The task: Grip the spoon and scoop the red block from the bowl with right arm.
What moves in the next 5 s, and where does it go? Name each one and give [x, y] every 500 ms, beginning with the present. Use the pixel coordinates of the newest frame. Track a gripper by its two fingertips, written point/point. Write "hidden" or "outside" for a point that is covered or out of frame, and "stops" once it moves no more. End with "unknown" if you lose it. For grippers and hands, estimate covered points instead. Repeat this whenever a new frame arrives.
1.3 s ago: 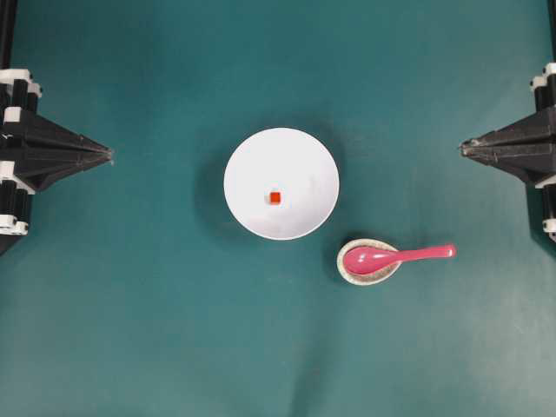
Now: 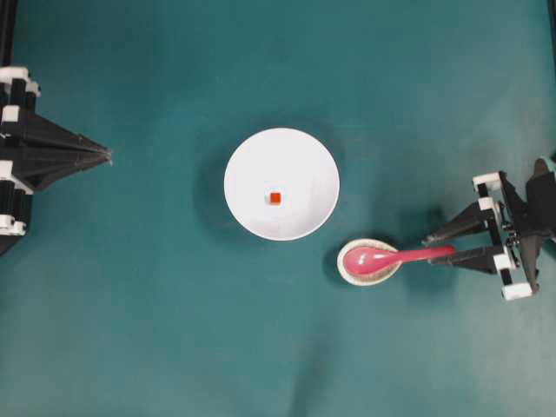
pink spoon: [393, 258] [392, 258] [386, 258] [369, 244] [342, 209] [320, 194] [317, 193] [300, 188] [280, 182] [284, 165] [305, 141]
red block: [275, 198] [275, 198] [275, 198] [276, 198] [277, 197] [277, 196] [277, 195] [257, 189] [242, 182] [256, 164] [281, 138]
robot's left gripper: [103, 151]/[102, 160] [103, 152]/[102, 161] [104, 153]/[103, 162] [101, 153]/[100, 162] [97, 153]/[97, 162] [90, 151]/[89, 160] [81, 150]/[80, 159] stops
robot's right gripper: [440, 268]/[431, 226] [435, 266]/[428, 227] [431, 262]/[427, 233] [403, 251]/[400, 221] [375, 207]/[381, 179] [336, 208]/[342, 179] [343, 207]/[349, 178] [323, 201]/[330, 174] [300, 195]/[307, 167] [312, 186]/[320, 158] [359, 166]/[363, 134]

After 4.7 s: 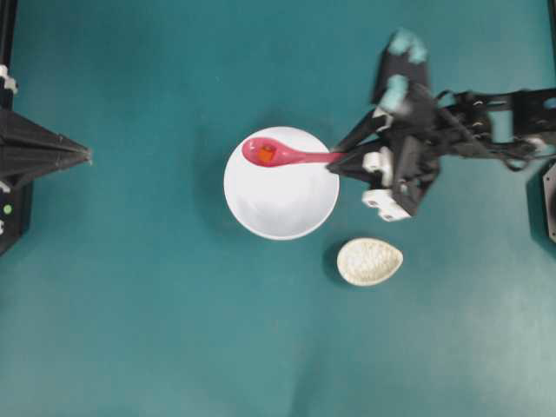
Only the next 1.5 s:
pink spoon: [290, 155] [314, 132] stops
red block: [267, 153] [290, 129] stops
robot's right gripper: [330, 177]/[336, 148] [369, 159]/[373, 125] stops

